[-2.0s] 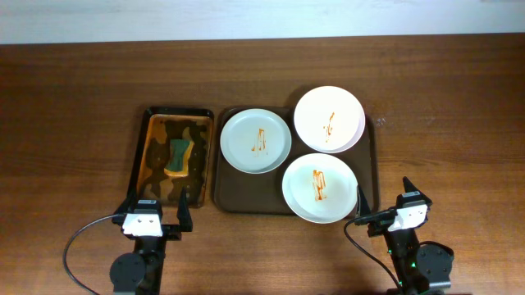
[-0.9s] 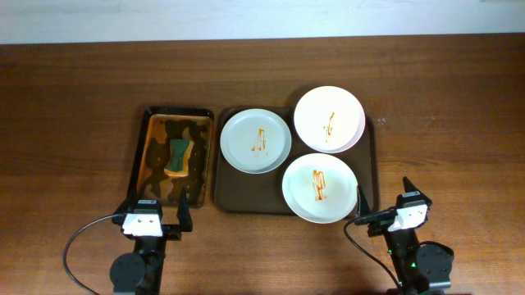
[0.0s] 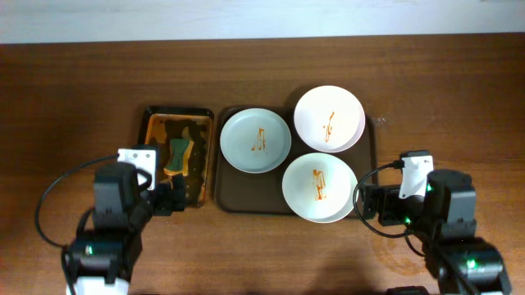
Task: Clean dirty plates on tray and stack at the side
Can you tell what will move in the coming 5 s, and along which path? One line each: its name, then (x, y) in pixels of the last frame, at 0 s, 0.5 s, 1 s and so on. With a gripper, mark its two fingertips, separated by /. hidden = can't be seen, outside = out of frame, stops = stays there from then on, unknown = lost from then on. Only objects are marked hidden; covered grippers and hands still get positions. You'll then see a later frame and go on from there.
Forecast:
green and yellow sponge: (179, 157) (179, 157) (178, 159) (178, 160) (179, 159) (180, 160) (179, 152) (174, 132) (169, 113) (170, 109) (193, 149)
robot's left gripper: (136, 178)/(181, 178) (146, 136)/(177, 134) (183, 161)/(183, 161) (174, 153)/(183, 152) (181, 164)/(181, 164) (181, 156)/(181, 156) (179, 146)/(179, 146) (169, 118)/(169, 118) (166, 117)/(166, 117) (166, 110)/(166, 110) (186, 153)/(186, 153)
robot's right gripper: (359, 186)/(401, 182) (346, 184)/(382, 182) (346, 184)/(380, 182) (346, 184)/(380, 182) (346, 184)/(380, 182) (350, 183)/(385, 182) (349, 181)/(379, 180) (346, 189)/(358, 190) (346, 186)/(348, 186) stops

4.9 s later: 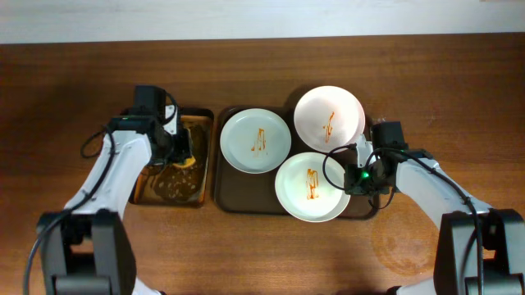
green and yellow sponge: (184, 149) (232, 147) (295, 174) (298, 177) (261, 162) (225, 148) (210, 142) stops
cream white plate: (313, 187) (312, 188) (311, 189) (314, 192) (322, 198) (329, 203) (330, 192) (328, 195) (327, 197) (335, 166) (349, 140)
robot's left gripper: (184, 155)/(184, 155) (232, 153)/(232, 153) (316, 180)/(316, 180) (305, 190)/(305, 190) (253, 160)/(253, 160) (209, 147)/(209, 147) stops
robot's right gripper: (346, 186)/(346, 186) (345, 187)/(345, 187) (343, 187)/(343, 187) (343, 188)/(343, 188) (350, 188)/(351, 188) (373, 180)/(373, 180) (367, 193)/(368, 193) (366, 201)/(367, 201) (367, 205)/(367, 205) (393, 168)/(393, 168) (379, 136)/(379, 136)

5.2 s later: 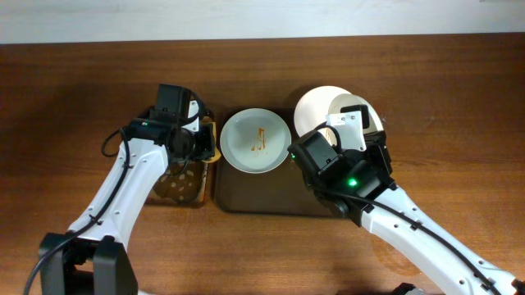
green and yellow sponge: (210, 142) (210, 142) (210, 142) (210, 142) (210, 142) (234, 139) (266, 154) (244, 138) (261, 142) (257, 147) (237, 146)
cream white plate: (355, 131) (385, 155) (427, 164) (424, 169) stops
pale blue plate: (255, 140) (255, 140) (255, 140) (255, 140) (255, 140) (255, 157) (255, 157) (257, 158) (262, 161) (263, 162) (272, 161)
robot's left gripper: (209, 149)/(209, 149) (209, 149)/(209, 149) (209, 149)/(209, 149) (209, 148)/(209, 148) (209, 148)/(209, 148) (235, 146)/(235, 146) (268, 161)/(268, 161) (238, 154)/(238, 154) (262, 149)/(262, 149) (267, 156)/(267, 156) (224, 152)/(224, 152)
robot's right gripper: (382, 135)/(383, 135) (448, 165)/(448, 165) (452, 176)/(461, 184) (301, 151)/(313, 153) (283, 153)/(289, 155) (288, 164)/(288, 165) (288, 165)/(288, 165) (288, 165)/(289, 165) (296, 166)/(297, 166) (296, 166)/(297, 166) (311, 161)/(311, 161)

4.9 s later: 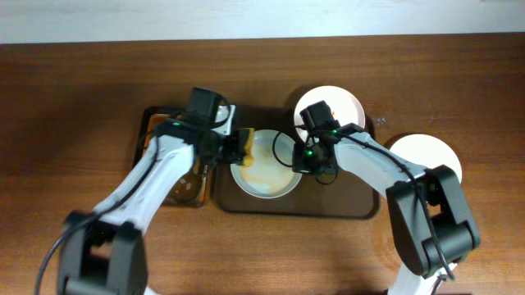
green and yellow sponge: (244, 147) (208, 141) (208, 141) (208, 141) (208, 141) (208, 141) (226, 138) (273, 145) (303, 158) (285, 148) (233, 140)
pale blue plate: (266, 164) (296, 152) (308, 134) (361, 150) (414, 166) (425, 170) stops
pale pink plate: (329, 119) (329, 119) (329, 119) (329, 119) (329, 119) (330, 121) (308, 141) (293, 154) (294, 154) (293, 155) (304, 150)
robot's left gripper: (243, 154)/(243, 154) (207, 148)/(207, 148) (207, 147)/(207, 147) (207, 147)/(207, 147) (207, 147)/(207, 147) (207, 147)/(207, 147) (208, 147)/(208, 147) (289, 145)/(289, 145) (309, 175)/(309, 175) (285, 163)/(285, 163) (215, 145)/(215, 145)
robot's right gripper: (302, 167)/(303, 167) (333, 143)/(333, 143) (337, 133)/(337, 133) (439, 160)/(440, 160) (419, 141)/(434, 152) (355, 138)/(363, 142) (336, 155)/(336, 155) (327, 163)/(327, 163) (327, 163)/(327, 163) (326, 164)/(326, 164) (335, 159)/(335, 159)

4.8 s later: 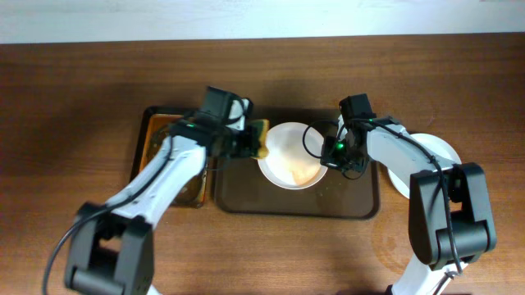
green and yellow sponge: (259, 138) (194, 142) (180, 143) (180, 144) (180, 148) (181, 152) stops
pale pink plate: (293, 156) (320, 141) (331, 135) (344, 135) (378, 149) (412, 163) (426, 169) stops
robot's left gripper: (258, 146)/(258, 146) (182, 148)/(182, 148) (178, 149)/(178, 149) (178, 150)/(178, 150) (178, 150)/(178, 150) (177, 149)/(178, 149) (163, 141)/(185, 144) (150, 174)/(187, 173) (138, 182)/(183, 184) stops
robot's right gripper: (326, 164)/(326, 164) (367, 135)/(367, 135) (354, 125)/(354, 125) (405, 142)/(406, 142) (474, 172)/(480, 178) (406, 154)/(418, 160) (361, 148)/(380, 150) (363, 163)/(406, 164) (375, 196)/(421, 195) (381, 191)/(429, 189) (370, 182)/(412, 182)

